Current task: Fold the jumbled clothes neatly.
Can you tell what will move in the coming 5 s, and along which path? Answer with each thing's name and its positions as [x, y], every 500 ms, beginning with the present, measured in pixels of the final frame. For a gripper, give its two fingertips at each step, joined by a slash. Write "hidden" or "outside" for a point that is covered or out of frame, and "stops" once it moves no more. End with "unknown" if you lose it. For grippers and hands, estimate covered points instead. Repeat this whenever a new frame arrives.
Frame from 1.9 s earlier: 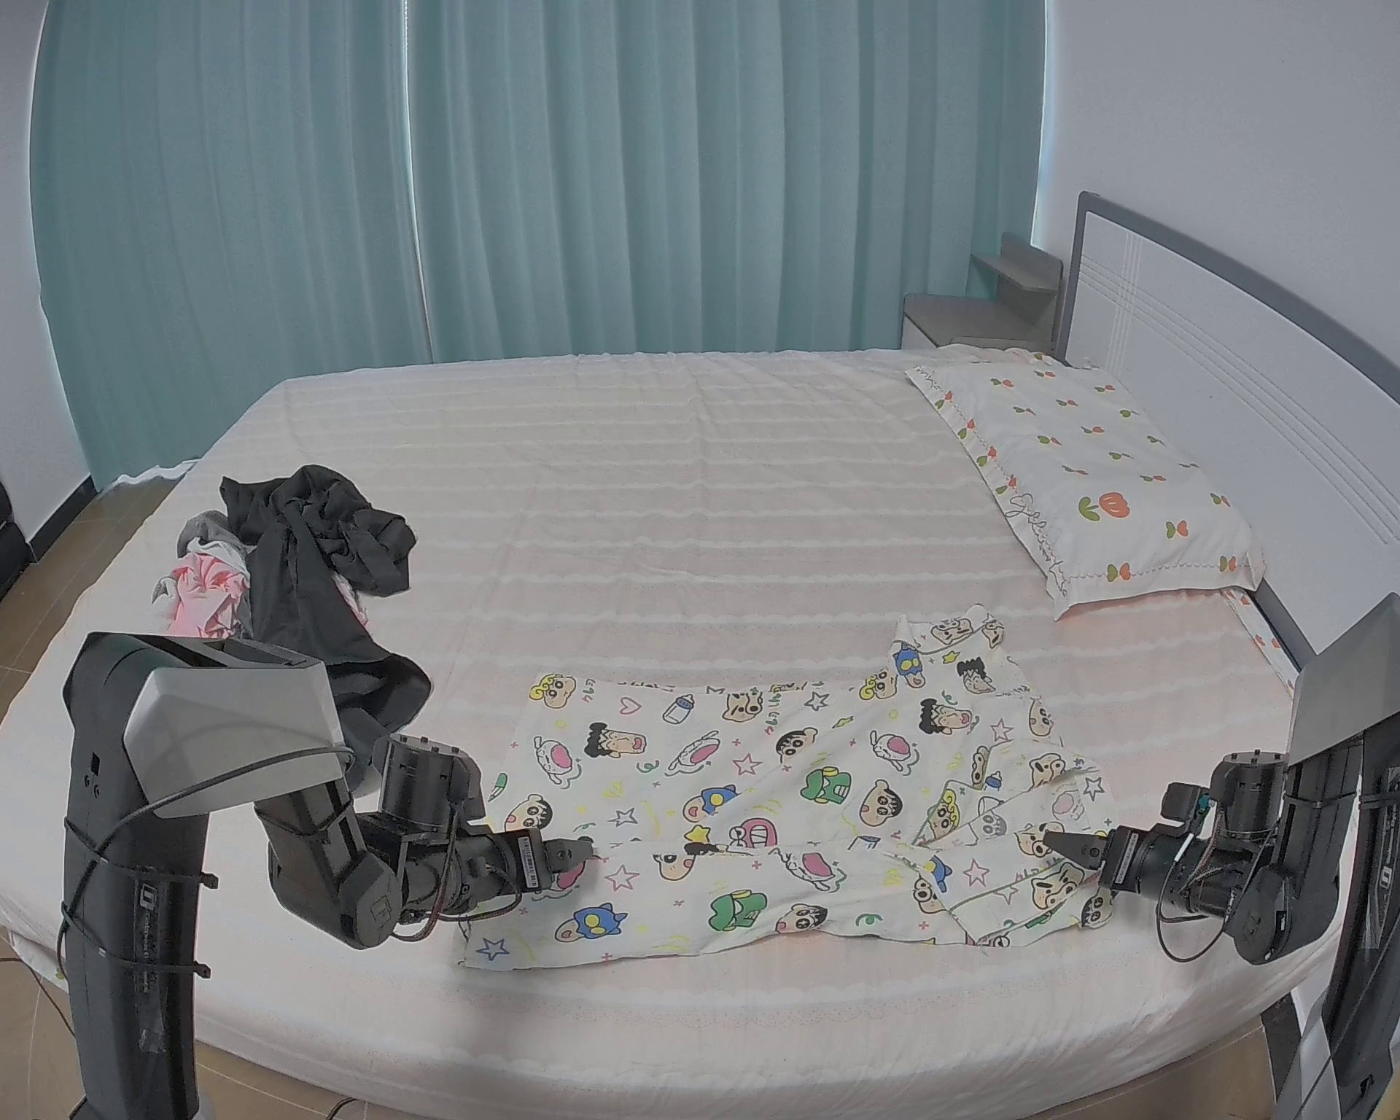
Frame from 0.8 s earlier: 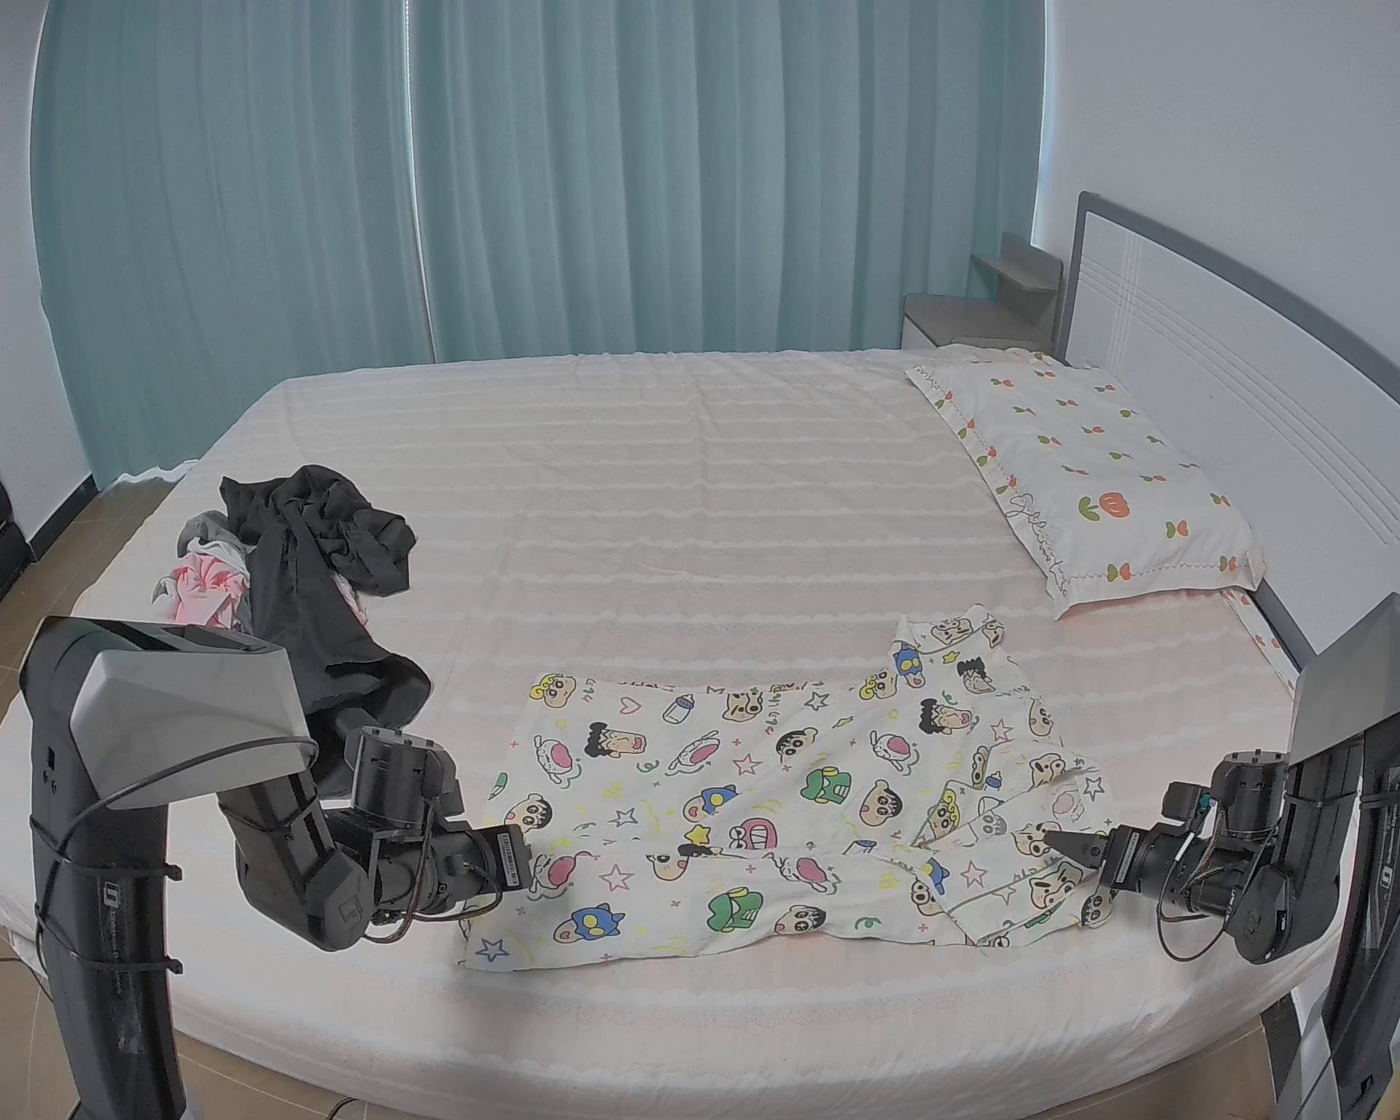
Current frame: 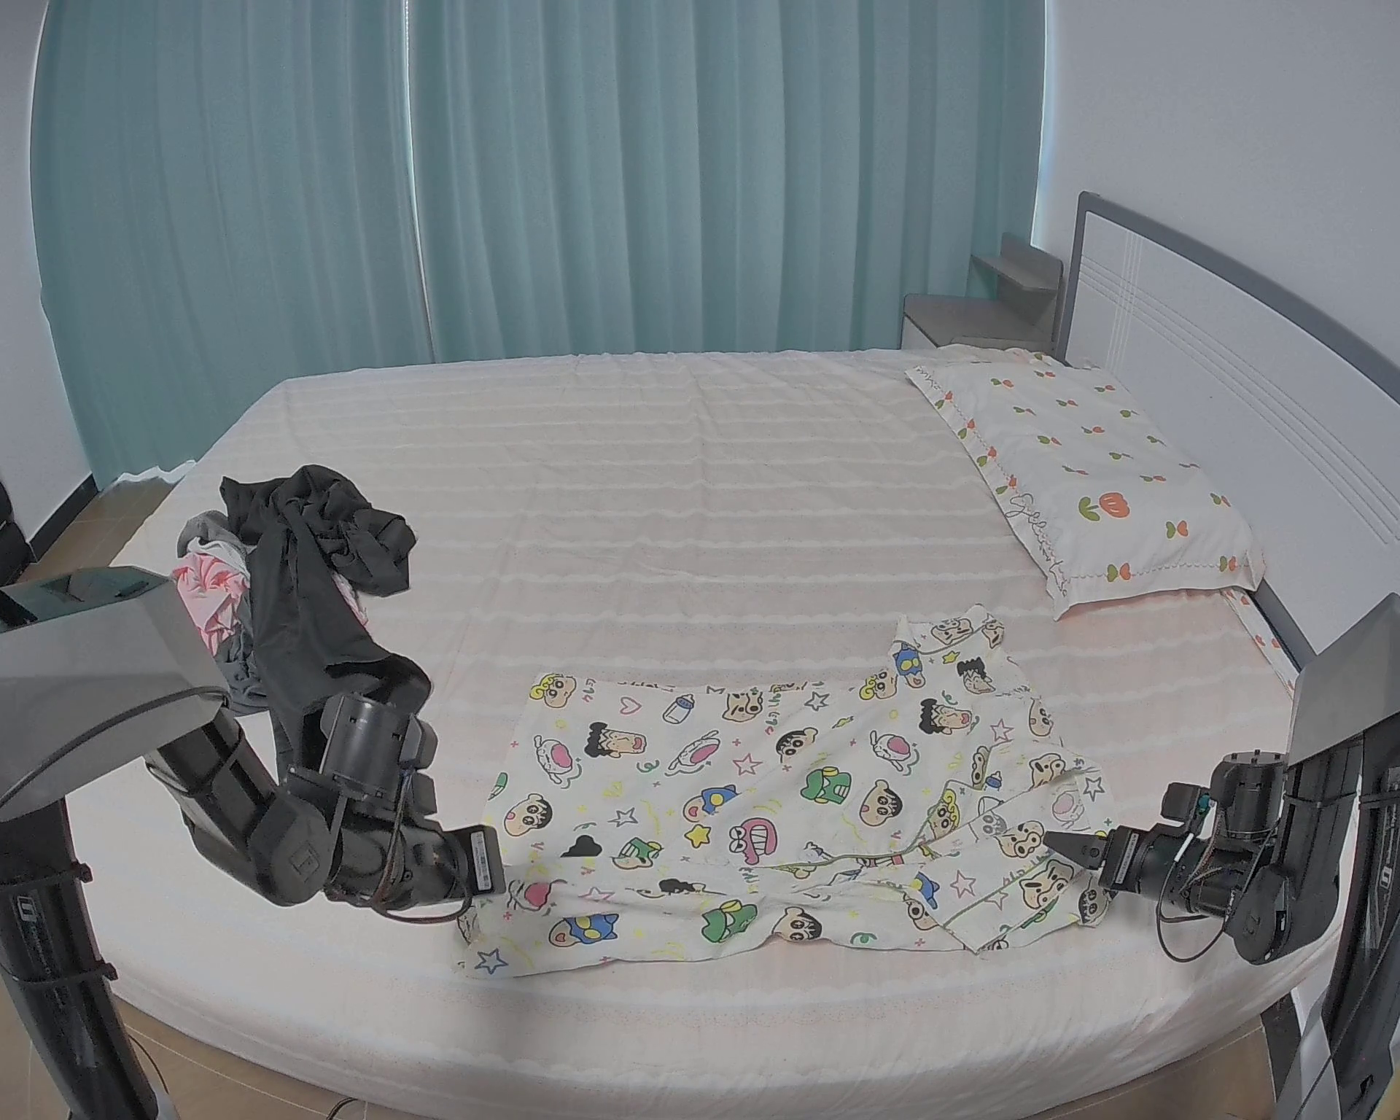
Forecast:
white cartoon-print shirt: [801, 807] [801, 806] [801, 805] [801, 806] [802, 832] [803, 863] stops
robot's left gripper: [497, 870]/[501, 869] [502, 838]/[507, 836] [491, 847]/[525, 838] [438, 837]/[522, 794] [437, 793]/[513, 734] [458, 784]/[539, 744] [506, 760]/[587, 737] [513, 748]/[594, 732] [549, 745]/[555, 744] [519, 729]/[522, 728] [508, 723]/[512, 722]
robot's right gripper: [1048, 836]/[1106, 847] [1048, 836]/[1106, 848] [1048, 836]/[1106, 847] [1049, 837]/[1106, 848] [1049, 838]/[1107, 849] [1048, 837]/[1106, 848] [1046, 839]/[1105, 849] [1046, 839]/[1105, 849] [1054, 825]/[1113, 836] [1067, 758]/[1125, 771] [1029, 682]/[1088, 701]

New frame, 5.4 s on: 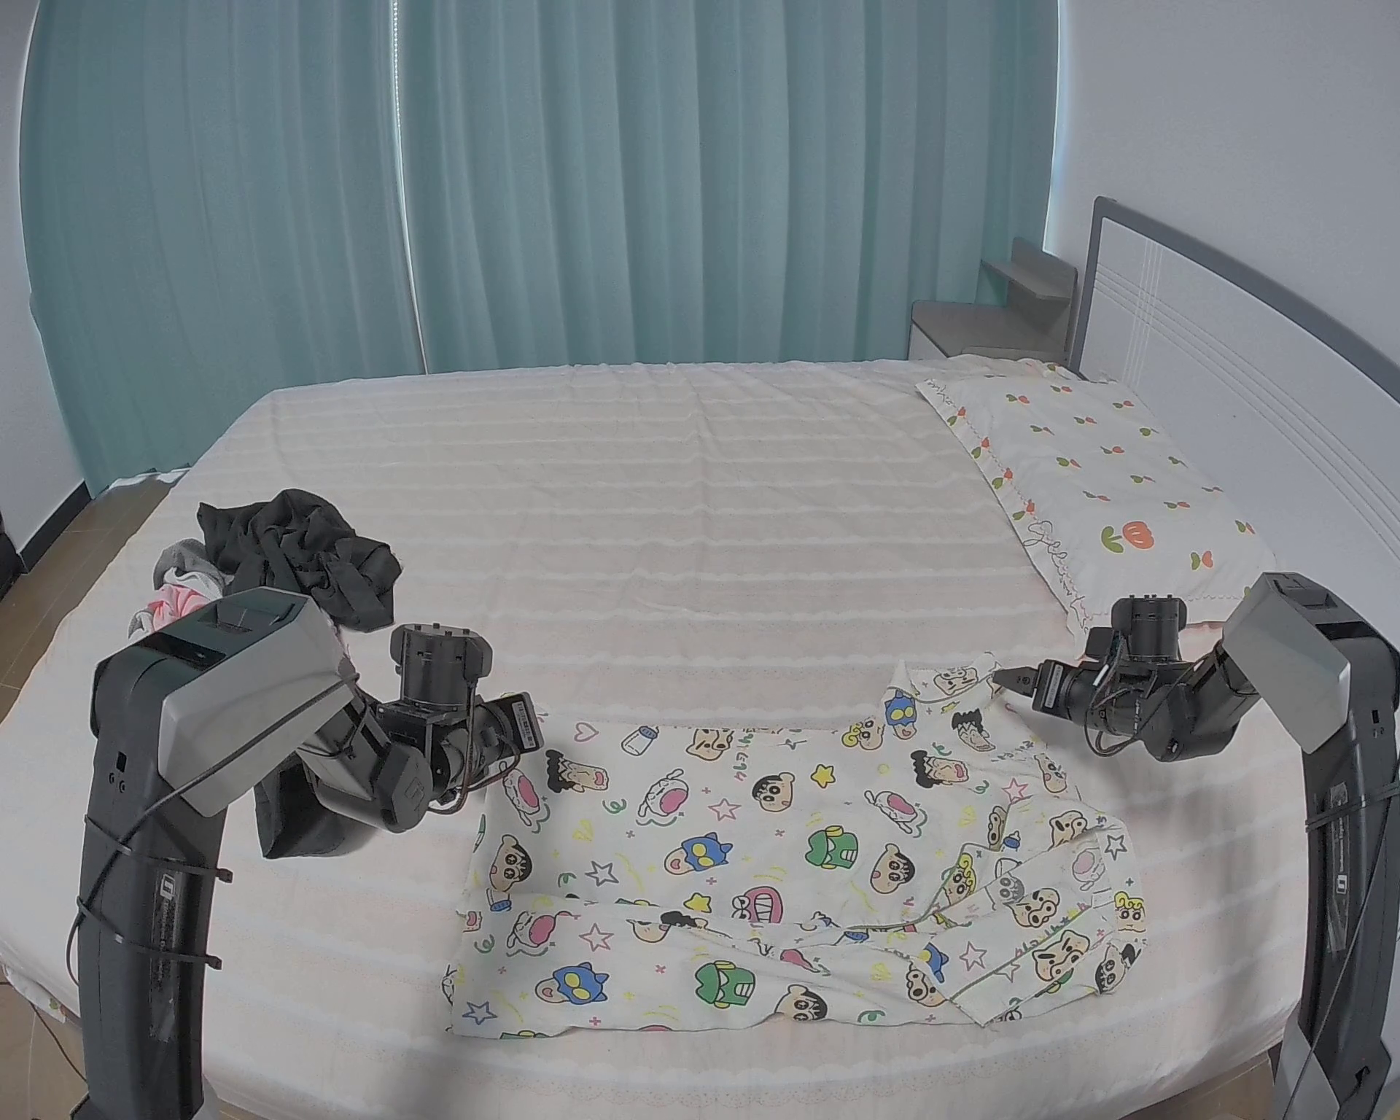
white cartoon-print shirt: [798, 862] [798, 862] [798, 862] [798, 862] [797, 861] [794, 862] [792, 875] [792, 897] [792, 913] stops
robot's left gripper: [505, 718]/[509, 717] [508, 717]/[512, 716] [510, 715]/[514, 714] [512, 715]/[516, 714] [517, 704]/[521, 703] [516, 696]/[520, 695] [499, 714]/[503, 713] [485, 769]/[490, 768] [473, 825]/[478, 825] [483, 863]/[487, 863] [440, 881]/[530, 867]
robot's right gripper: [992, 680]/[1052, 698] [974, 707]/[1024, 716] [996, 716]/[998, 716] [1015, 705]/[1016, 705] [1026, 698]/[1028, 699] [1045, 707]/[1047, 707] [1067, 747]/[1068, 747] [1074, 816]/[1075, 816] [1086, 869]/[1087, 869] [1084, 901]/[1085, 901] [1068, 918]/[1105, 909]

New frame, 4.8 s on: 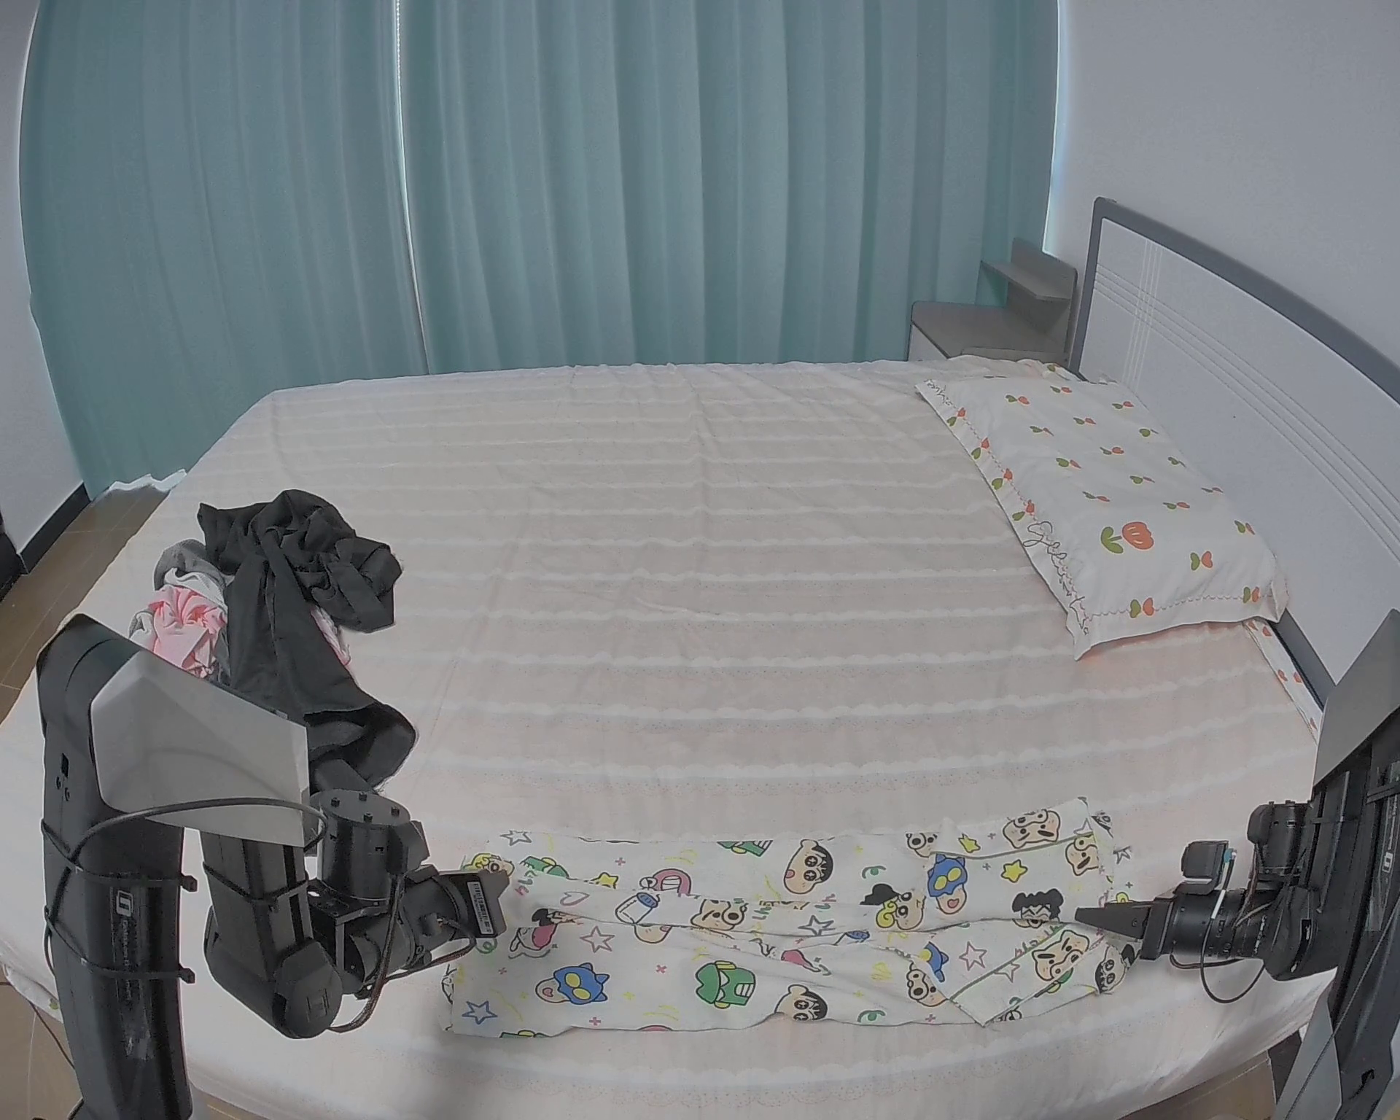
robot's left gripper: [462, 879]/[509, 876] [425, 864]/[500, 825] [403, 854]/[448, 783] stops
robot's right gripper: [1078, 915]/[1088, 912] [1096, 891]/[1136, 883] [1077, 784]/[1116, 788] [1040, 802]/[1082, 807] [1020, 823]/[1064, 823] [1013, 838]/[1061, 839] [1018, 853]/[1068, 858] [1025, 841]/[1070, 842] [1052, 863]/[1055, 863] [1074, 881]/[1077, 881] [1065, 880]/[1097, 875]

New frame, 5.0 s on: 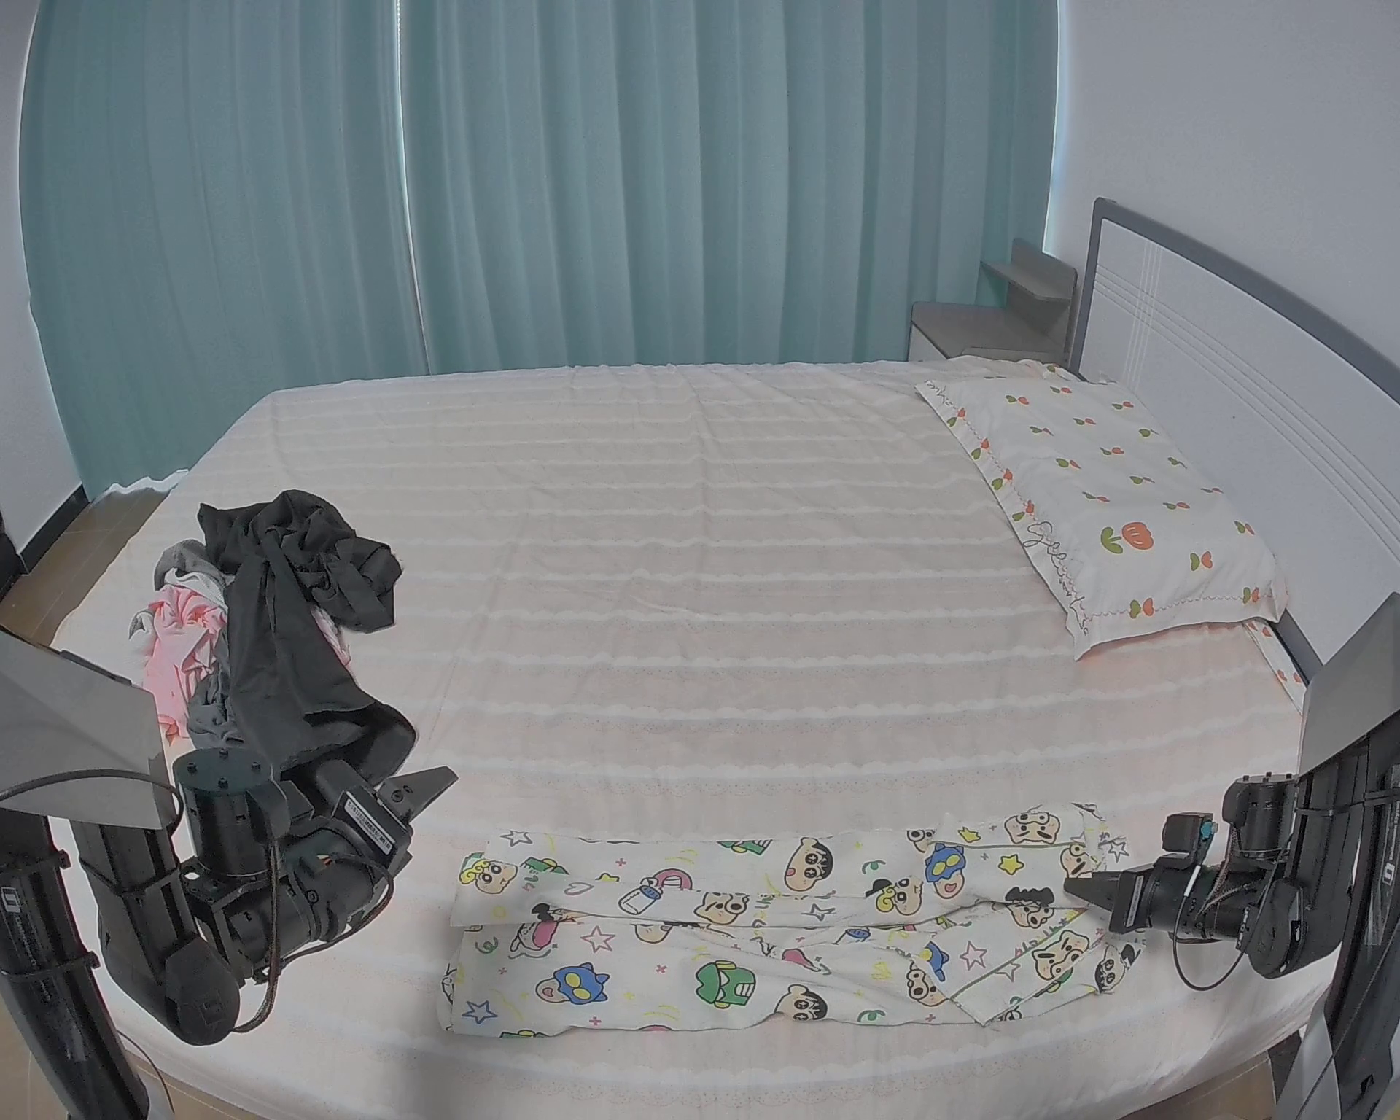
robot's left gripper: [409, 855]/[453, 780] [443, 844]/[510, 784] [451, 865]/[536, 833] [431, 851]/[514, 843] [460, 863]/[542, 858] [485, 871]/[558, 868] [500, 867]/[503, 867] [513, 801]/[517, 800] [526, 753]/[530, 752] stops
robot's right gripper: [1065, 880]/[1097, 875] [1074, 851]/[1125, 863] [1072, 860]/[1123, 871] [1068, 872]/[1118, 881] [1068, 872]/[1118, 882] [1067, 873]/[1117, 883] [1066, 875]/[1116, 885] [1066, 876]/[1116, 885] [1064, 877]/[1115, 885] [1055, 864]/[1108, 873] [1027, 861]/[1073, 866]

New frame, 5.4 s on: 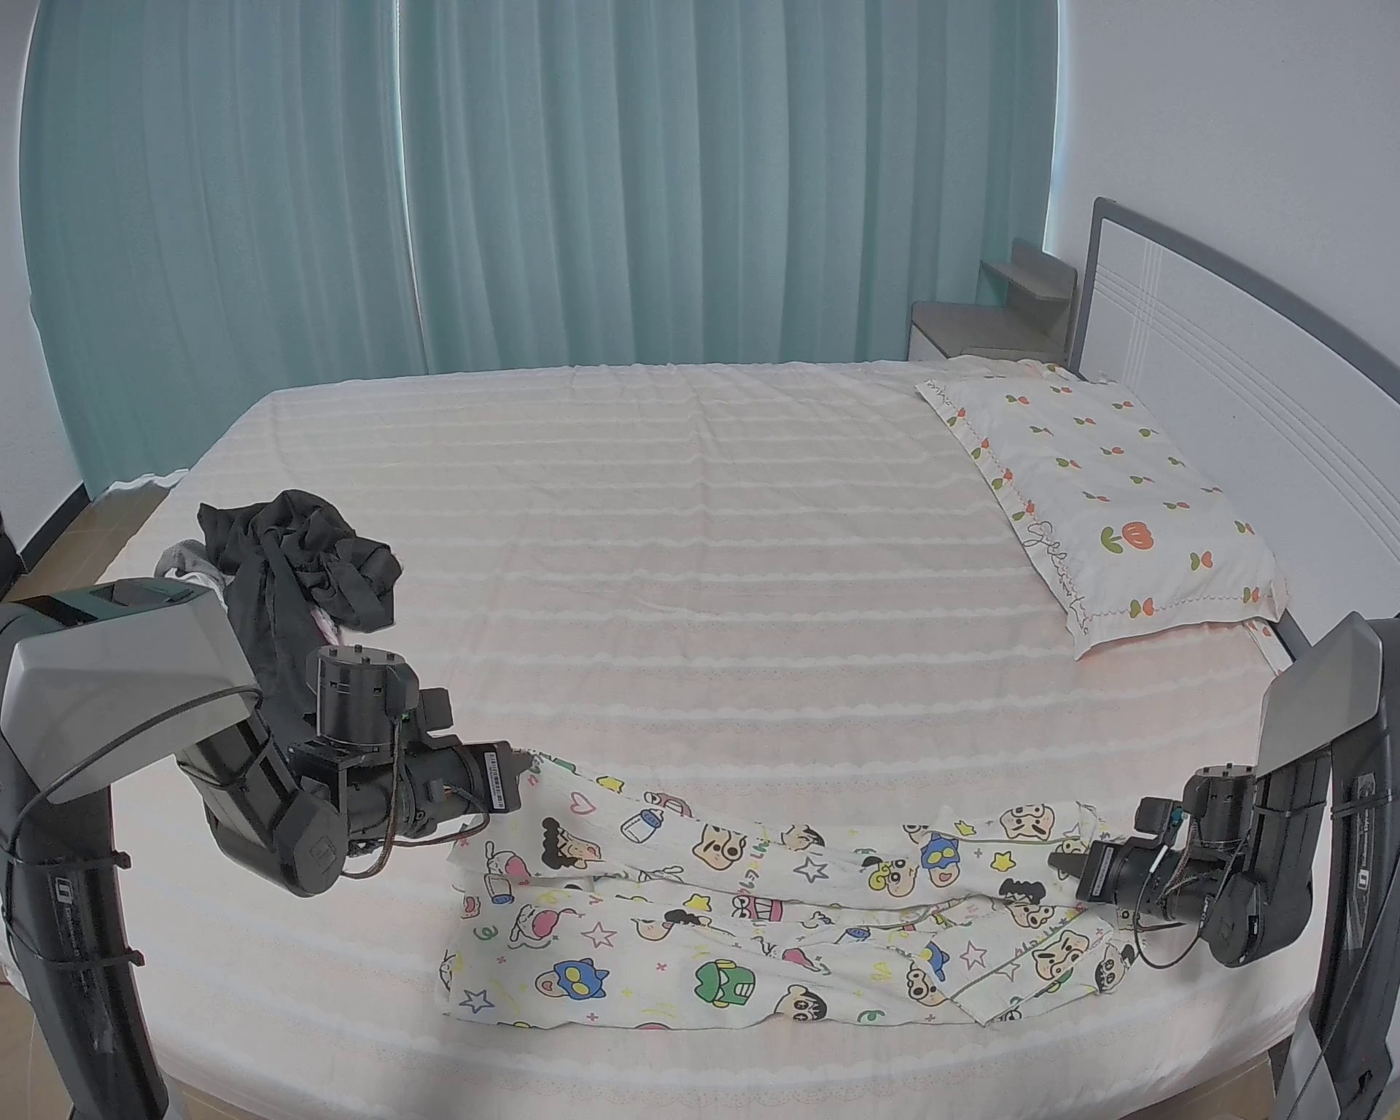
robot's left gripper: [520, 761]/[524, 760] [512, 740]/[516, 740] [507, 764]/[511, 765] [498, 779]/[502, 779] [509, 759]/[513, 759] [503, 796]/[507, 797] [491, 863]/[495, 864] [484, 891]/[497, 893] [436, 867]/[521, 860] [430, 875]/[510, 853] [461, 879]/[549, 881]
robot's right gripper: [1055, 853]/[1057, 854] [1068, 828]/[1070, 828] [1073, 826]/[1075, 827] [1071, 864]/[1074, 865] [1070, 869]/[1073, 870] [1072, 880]/[1074, 880] [1076, 902]/[1078, 902] [1059, 924]/[1096, 923] [1064, 895]/[1119, 899] [1083, 863]/[1133, 881] [1088, 860]/[1136, 879]

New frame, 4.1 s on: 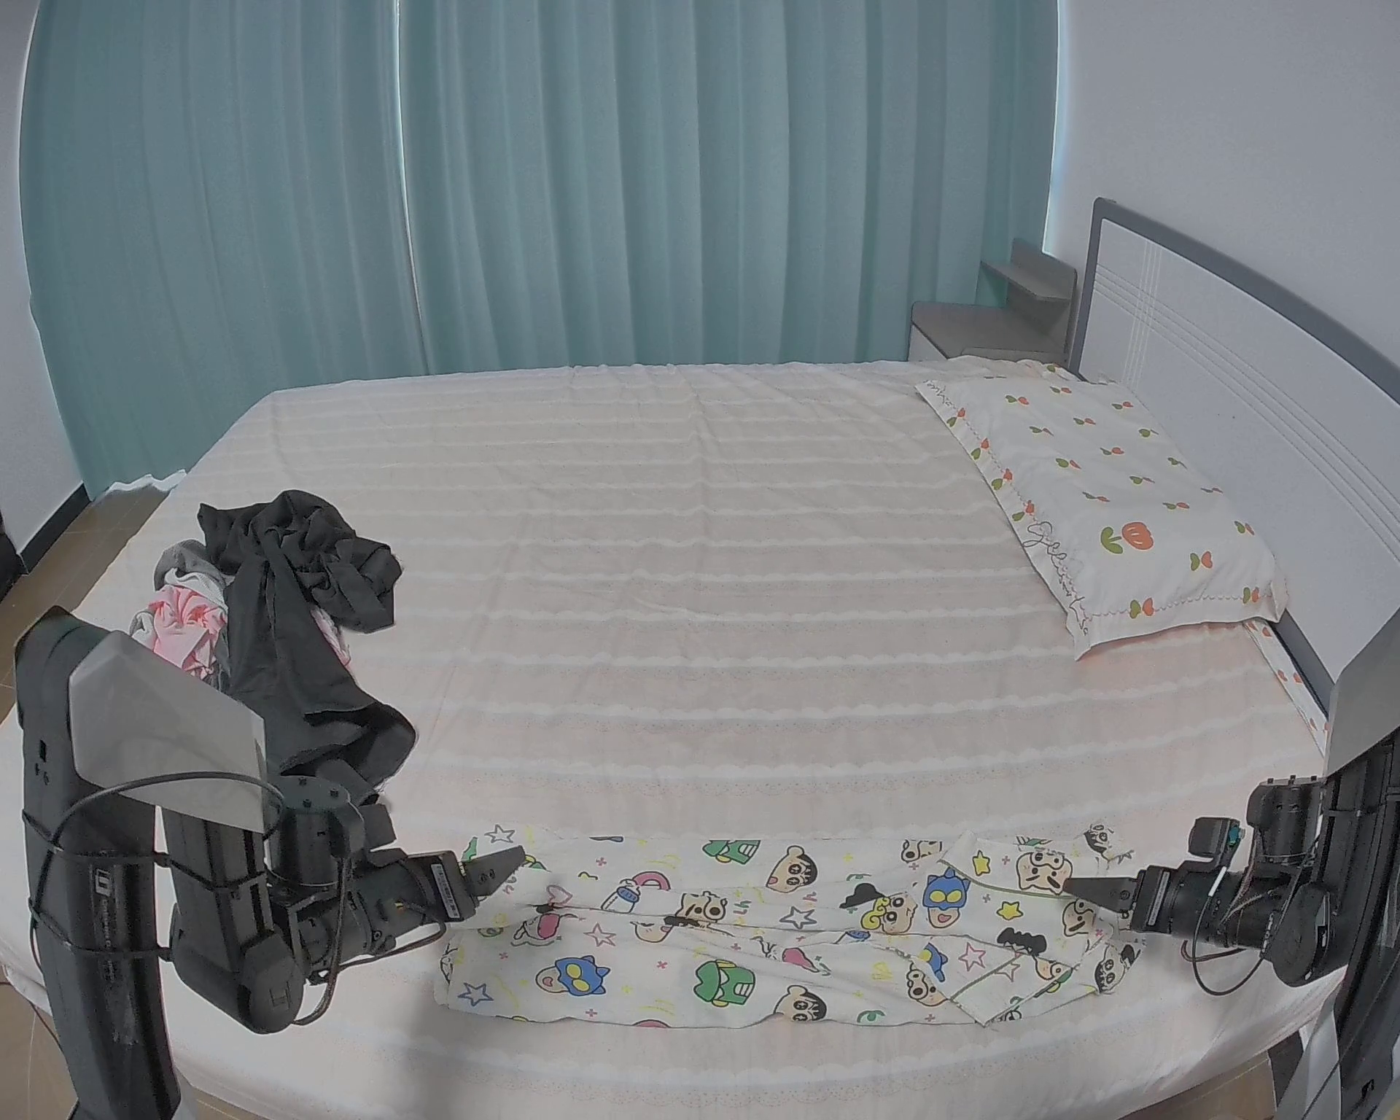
white cartoon-print shirt: [790, 925] [790, 925] [790, 925] [790, 926] [790, 927] [753, 922] [692, 914] [565, 898] [489, 881] [501, 877] [561, 887]
robot's left gripper: [428, 857]/[509, 844] [442, 868]/[524, 850] [465, 887]/[554, 892] [485, 898]/[567, 908] [517, 904]/[524, 905] [484, 877]/[492, 878] [391, 838]/[398, 837] [242, 784]/[247, 782] [184, 750]/[190, 747] [258, 739]/[265, 737] [439, 744]/[448, 743]

